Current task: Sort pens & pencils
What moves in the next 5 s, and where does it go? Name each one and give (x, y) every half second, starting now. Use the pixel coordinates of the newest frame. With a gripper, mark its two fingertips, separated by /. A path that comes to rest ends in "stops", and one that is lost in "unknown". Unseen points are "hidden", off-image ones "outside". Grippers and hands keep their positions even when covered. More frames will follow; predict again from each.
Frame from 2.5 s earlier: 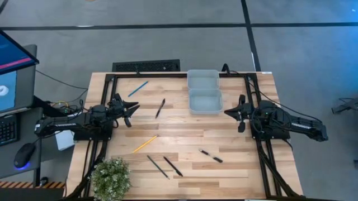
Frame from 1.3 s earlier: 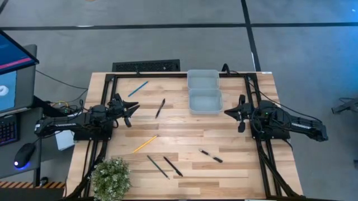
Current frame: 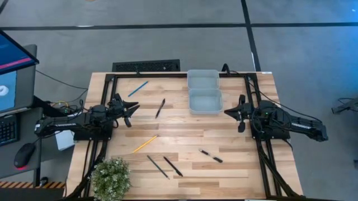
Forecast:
robot's right gripper: (224, 112)/(224, 111) (224, 111)/(224, 109) (224, 110)/(224, 108) (224, 113)/(224, 107) (224, 113)/(225, 106) (225, 112)/(225, 104) (224, 118)/(225, 109) (216, 131)/(218, 121) (217, 155)/(222, 146) (218, 161)/(222, 152) (217, 161)/(221, 152)

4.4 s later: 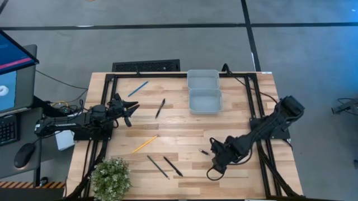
pen with black grip and silver band: (211, 156) (211, 156) (211, 156) (211, 156) (211, 156) (211, 156) (211, 156) (211, 155) (208, 153) (203, 146) (196, 125)
robot's right gripper: (218, 161)/(222, 152) (217, 161)/(221, 152) (216, 162)/(221, 154) (216, 163)/(220, 154) (214, 161)/(219, 153) (215, 161)/(219, 153) (215, 159)/(217, 155) (215, 159)/(216, 156) (214, 159)/(215, 156) (205, 149)/(206, 146) (197, 128)/(198, 125)

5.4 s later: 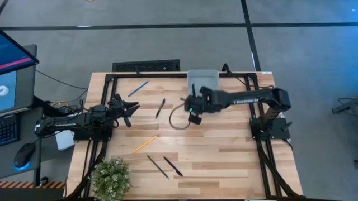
pen with black grip and silver band: (193, 102) (198, 91) (204, 79) (206, 82) (205, 82) (202, 84) (202, 84) (202, 84) (202, 84) (202, 84) hidden
robot's right gripper: (195, 105)/(196, 102) (205, 79)/(206, 77) (207, 79)/(208, 76) (208, 84)/(209, 82) (206, 84)/(207, 81) (206, 84)/(208, 81) (206, 83)/(208, 78) (197, 75)/(199, 69) (179, 81)/(180, 74) (169, 85)/(169, 77) (164, 88)/(163, 81)

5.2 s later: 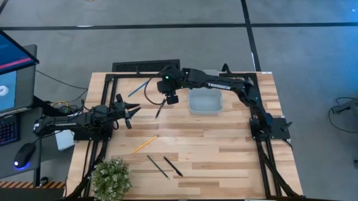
robot's left gripper: (140, 105)/(141, 107) (140, 105)/(141, 107) (140, 105)/(141, 107) (140, 105)/(141, 107) (137, 99)/(138, 101) (134, 92)/(136, 95) (135, 93)/(136, 96) (137, 86)/(142, 93) (137, 87)/(143, 93) (142, 90)/(147, 96) (149, 92)/(155, 97)
robot's right gripper: (162, 91)/(161, 84) (161, 93)/(161, 86) (161, 93)/(163, 87) (163, 94)/(163, 87) (163, 93)/(163, 86) (167, 95)/(168, 89) (174, 94)/(175, 88) (176, 93)/(177, 87) (178, 93)/(179, 86) (180, 94)/(181, 87) (189, 93)/(191, 87)

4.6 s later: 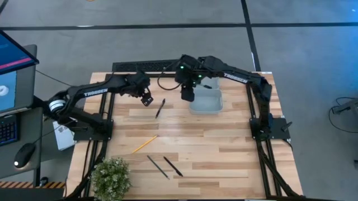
robot's left gripper: (143, 90)/(149, 96) (149, 92)/(155, 97) (155, 99)/(161, 104) (156, 103)/(162, 108) (155, 106)/(162, 111) (155, 111)/(161, 115) (157, 113)/(160, 115) (158, 114)/(159, 115) (158, 113)/(159, 114) (163, 98)/(164, 99) (169, 74)/(169, 75)
robot's right gripper: (182, 93)/(182, 86) (190, 92)/(192, 86) (190, 93)/(192, 87) (191, 94)/(192, 88) (191, 94)/(192, 88) (190, 94)/(192, 88) (190, 94)/(192, 88) (190, 94)/(192, 88) (190, 94)/(192, 88) (192, 91)/(195, 85) (201, 78)/(205, 73)

